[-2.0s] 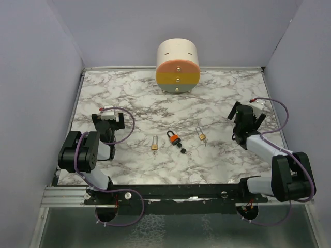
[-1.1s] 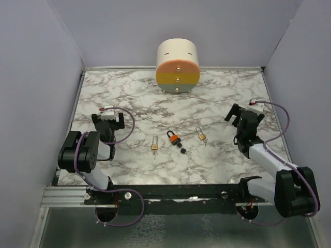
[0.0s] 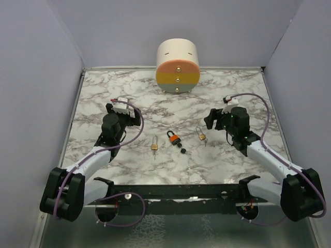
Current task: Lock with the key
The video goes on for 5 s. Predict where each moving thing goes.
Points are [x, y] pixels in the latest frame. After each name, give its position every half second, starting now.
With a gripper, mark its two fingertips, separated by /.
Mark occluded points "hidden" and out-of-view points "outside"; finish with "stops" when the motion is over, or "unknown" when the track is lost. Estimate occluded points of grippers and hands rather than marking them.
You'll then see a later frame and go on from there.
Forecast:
brass padlock: [201, 134] [201, 134] hidden hidden hidden hidden hidden hidden [180, 111] [181, 121] [188, 121]
small silver key: [205, 142] [205, 142] [205, 142] [205, 142] hidden hidden hidden hidden hidden hidden [193, 133]
robot's left gripper: [121, 107]/[139, 110] [124, 108]/[142, 111] [124, 111]/[142, 114] [124, 111]/[142, 114] [125, 112]/[142, 114] [125, 112]/[142, 115] [125, 112]/[142, 114] [124, 106]/[142, 109] [122, 102]/[141, 105] [130, 93]/[147, 99] [137, 95]/[153, 103]
robot's right gripper: [206, 118]/[219, 116] [202, 129]/[213, 127] [199, 135]/[210, 134] [198, 138]/[210, 137] [197, 136]/[207, 135] [197, 137]/[206, 137] [200, 137]/[205, 137] [197, 137]/[202, 136] [181, 116]/[186, 113] [182, 127]/[184, 121] [194, 124]/[196, 119]

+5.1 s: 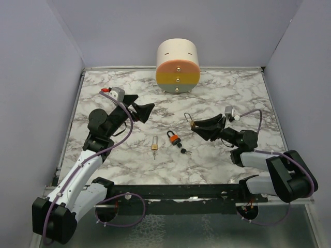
brass padlock: [190, 121] [192, 124] [192, 126] [193, 124] [192, 123] [192, 122] [192, 122] [192, 121] [191, 117] [189, 114] [188, 116]
robot's left gripper: [139, 95]/[154, 104] [152, 99]/[162, 109] [170, 107]/[174, 121] [176, 107]/[179, 119] [184, 113]/[186, 124] [187, 112]/[188, 122] [188, 116]/[189, 119] [188, 115]/[189, 118] [189, 112]/[189, 113] [188, 109]/[188, 109] [187, 113]/[187, 113]
robot's right gripper: [193, 127]/[194, 122] [196, 130]/[197, 124] [195, 131]/[196, 125] [195, 130]/[196, 124] [194, 127]/[196, 121] [193, 128]/[195, 122] [193, 127]/[195, 121] [193, 127]/[195, 121] [193, 122]/[195, 116] [187, 118]/[191, 113] [188, 122]/[192, 116]

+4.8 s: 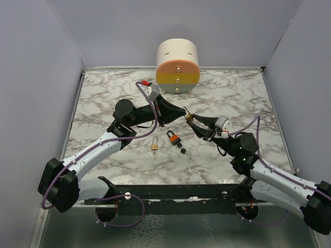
brass padlock: [188, 115] [189, 116] [190, 116] [190, 116] [191, 118] [191, 116] [191, 114] [190, 113] [182, 112] [181, 113] [187, 118]
small silver key: hidden hidden hidden hidden hidden hidden hidden hidden [182, 120] [183, 120] [188, 125]
robot's right gripper: [187, 120]/[191, 115] [187, 121]/[191, 116] [188, 121]/[192, 116] [189, 122]/[193, 116] [190, 123]/[194, 118] [190, 121]/[194, 115] [189, 119]/[193, 113] [189, 118]/[193, 113] [184, 127]/[194, 114] [195, 120]/[203, 111] [195, 132]/[195, 122]

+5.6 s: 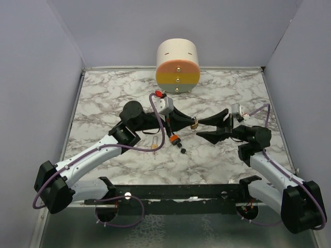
brass padlock: [194, 124] [198, 126] [198, 124] [199, 124] [200, 125] [202, 126] [204, 128] stops
small silver key: [195, 131] [197, 132] hidden hidden hidden hidden [225, 109] [221, 113] [219, 115] [218, 118] [215, 122]
robot's left gripper: [195, 121]/[195, 121] [198, 122]/[198, 123] [199, 122]/[199, 122] [199, 120]/[199, 120] [192, 104]/[192, 104] [197, 114]/[198, 115] [205, 124]/[205, 124] [207, 126]/[207, 126] [203, 126]/[205, 127] [199, 126]/[203, 128] [196, 117]/[200, 120]
robot's right gripper: [197, 132]/[198, 121] [197, 131]/[198, 122] [197, 128]/[198, 127] [198, 128]/[198, 127] [199, 127]/[199, 126] [221, 107]/[222, 107] [225, 110]/[226, 110] [222, 116]/[223, 116] [220, 119]/[221, 119] [218, 121]/[219, 121] [216, 125]/[217, 125]

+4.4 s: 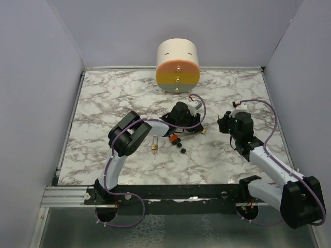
robot's left gripper: [199, 126]/[203, 128] [196, 118]/[200, 121] [193, 119]/[197, 122] [189, 114]/[193, 117] [187, 112]/[191, 115] [186, 111]/[190, 114] [186, 111]/[190, 114] [186, 111]/[190, 114] [176, 114]/[181, 117] [152, 112]/[159, 113] [141, 115]/[148, 116]
robot's right gripper: [219, 120]/[220, 120] [216, 125]/[217, 125] [211, 128]/[211, 128] [210, 128]/[211, 128] [208, 127]/[209, 127] [206, 125]/[207, 125] [211, 125]/[212, 125] [211, 126]/[215, 126] [197, 119]/[212, 116] [181, 118]/[194, 110] [168, 130]/[181, 122]

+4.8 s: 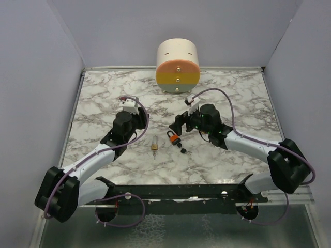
orange padlock: [174, 138] [174, 138] [174, 137] [175, 136] [177, 134] [178, 133] [179, 131] [180, 130] [183, 129] [186, 129] [186, 129]
robot's left gripper: [142, 114]/[149, 114] [140, 116]/[146, 116] [141, 118]/[147, 118] [142, 118]/[148, 118] [142, 115]/[148, 115] [142, 113]/[148, 114] [143, 110]/[149, 110] [146, 101]/[152, 103] [164, 109]/[167, 115] [174, 118]/[175, 127] [179, 119]/[180, 127]
robot's right gripper: [170, 125]/[183, 116] [167, 138]/[180, 130] [167, 142]/[178, 135] [169, 140]/[179, 135] [170, 141]/[179, 136] [173, 139]/[178, 136] [175, 131]/[182, 127] [176, 133]/[181, 125] [184, 132]/[189, 123] [183, 133]/[188, 125] [183, 134]/[188, 126]

